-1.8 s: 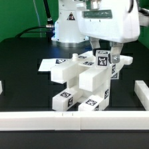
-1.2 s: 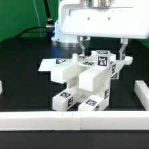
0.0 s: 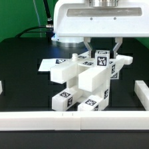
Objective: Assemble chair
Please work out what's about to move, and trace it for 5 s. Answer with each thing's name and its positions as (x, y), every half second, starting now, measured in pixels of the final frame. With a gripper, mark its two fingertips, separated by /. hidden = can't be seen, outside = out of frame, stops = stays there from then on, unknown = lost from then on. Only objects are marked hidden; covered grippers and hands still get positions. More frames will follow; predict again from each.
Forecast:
white chair assembly: (89, 78) (90, 78) (92, 78) (97, 77) stops
gripper: (95, 58)/(109, 58) (96, 57)/(109, 58) (98, 57)/(109, 59) (100, 56)/(109, 59) (96, 55)/(114, 61) (100, 41)/(125, 42) (105, 40)/(132, 41) (116, 38)/(145, 36) (112, 40)/(141, 39) (109, 41)/(135, 40) (106, 42)/(131, 41)

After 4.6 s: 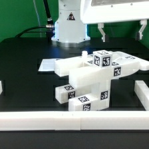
white chair assembly: (96, 78) (96, 78) (96, 78) (95, 78) (94, 79) (93, 80) (92, 82) stops
white tagged cube nut: (103, 59) (103, 59) (103, 59) (102, 59) (100, 60) (97, 62) (92, 64) (90, 65) stops
gripper: (109, 42)/(135, 40) (105, 42)/(130, 41) (105, 43)/(129, 42) (102, 48)/(125, 48) (99, 56)/(122, 56) (104, 58)/(129, 58) (109, 60)/(135, 60) (106, 53)/(131, 53) (102, 51)/(125, 50) (102, 54)/(124, 54) (102, 59)/(123, 59)

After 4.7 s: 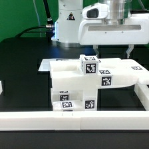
gripper: (102, 58)/(124, 58) (102, 59)/(123, 59) (104, 66)/(126, 67) (103, 69)/(125, 70) (101, 72)/(123, 73) (102, 74)/(121, 75) (106, 74)/(116, 75) (107, 70)/(116, 70) (101, 49)/(112, 48) (100, 49)/(110, 49) (89, 45)/(100, 44)

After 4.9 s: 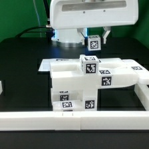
white tagged cube nut: (94, 43) (90, 44) (87, 46) (84, 48) (83, 50) (82, 52) (82, 53) stops
gripper: (88, 44)/(99, 44) (84, 44)/(96, 43) (78, 47)/(91, 46) (76, 48)/(89, 47) (76, 52)/(89, 51) (75, 54)/(88, 54) (74, 55)/(87, 55) (74, 55)/(87, 55) (75, 55)/(87, 55) (75, 54)/(87, 56) (77, 54)/(87, 56)

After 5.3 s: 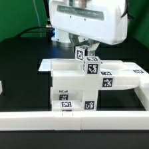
white chair assembly: (92, 84) (94, 84) (99, 84) (101, 84) (101, 84) (102, 84) (100, 84) (95, 85) (93, 84) stops
white tagged cube nut: (92, 66) (94, 66) (108, 66) (114, 66) (114, 66) (115, 66) (112, 66) (94, 66) (92, 66) stops
white tagged cube nut: (83, 54) (85, 54) (98, 54) (103, 54) (103, 54) (103, 54) (101, 54) (87, 54) (84, 54) stops
gripper: (79, 53)/(87, 57) (79, 53)/(90, 58) (74, 52)/(97, 57) (71, 53)/(98, 56) (58, 48)/(86, 51) (54, 51)/(81, 53) (41, 51)/(68, 53) (36, 57)/(63, 60) (32, 58)/(58, 61) (42, 40)/(69, 41) (66, 35)/(94, 37)

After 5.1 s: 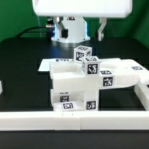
white tagged cube nut: (92, 66) (92, 66) (91, 66) (90, 65) (90, 65) (90, 66) (88, 67) stops
gripper: (66, 41)/(94, 42) (67, 51)/(94, 54) (74, 53)/(86, 55) (75, 53)/(86, 55) (76, 53)/(85, 56) (79, 53)/(84, 57) (82, 54)/(84, 57) (82, 52)/(86, 59) (77, 52)/(92, 59) (71, 53)/(97, 57) (68, 55)/(97, 56)

